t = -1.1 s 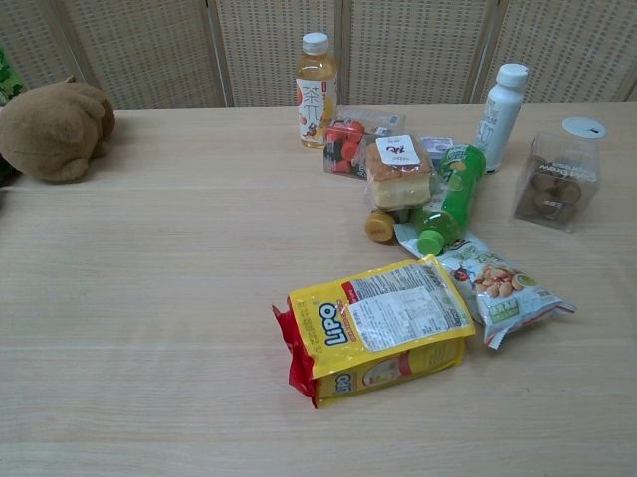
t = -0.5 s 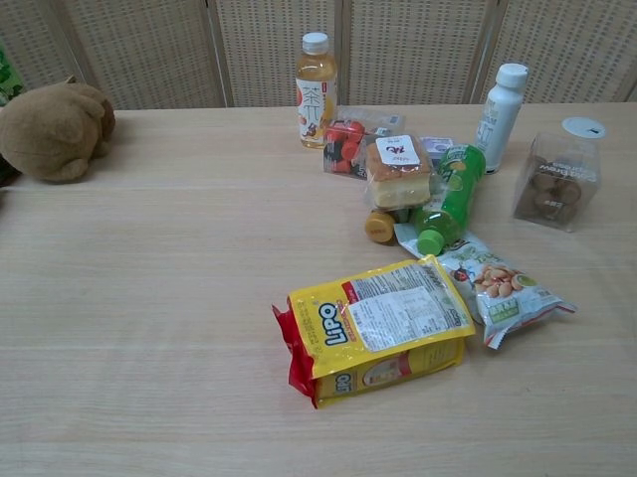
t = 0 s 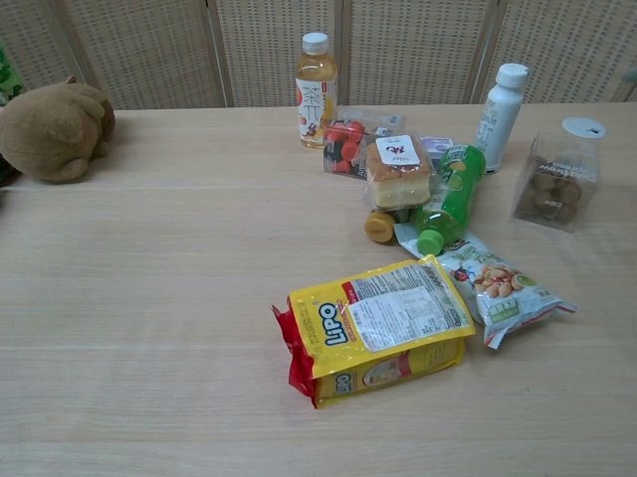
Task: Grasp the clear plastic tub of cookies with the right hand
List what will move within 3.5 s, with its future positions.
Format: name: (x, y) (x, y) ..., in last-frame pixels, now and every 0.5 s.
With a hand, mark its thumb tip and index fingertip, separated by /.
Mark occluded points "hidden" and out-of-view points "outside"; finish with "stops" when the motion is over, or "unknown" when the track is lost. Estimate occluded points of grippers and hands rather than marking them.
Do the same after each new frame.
clear plastic tub of cookies: (556, 181) (556, 181) (556, 181) (557, 180) (557, 177) (566, 171) (576, 131) (595, 63)
right robot hand: (635, 177)/(624, 79) (591, 196)/(576, 108) (567, 198)/(553, 121) (564, 196)/(550, 123) (563, 198)/(550, 123) (570, 189)/(557, 112) (580, 148)/(573, 68) (602, 80)/(606, 3)

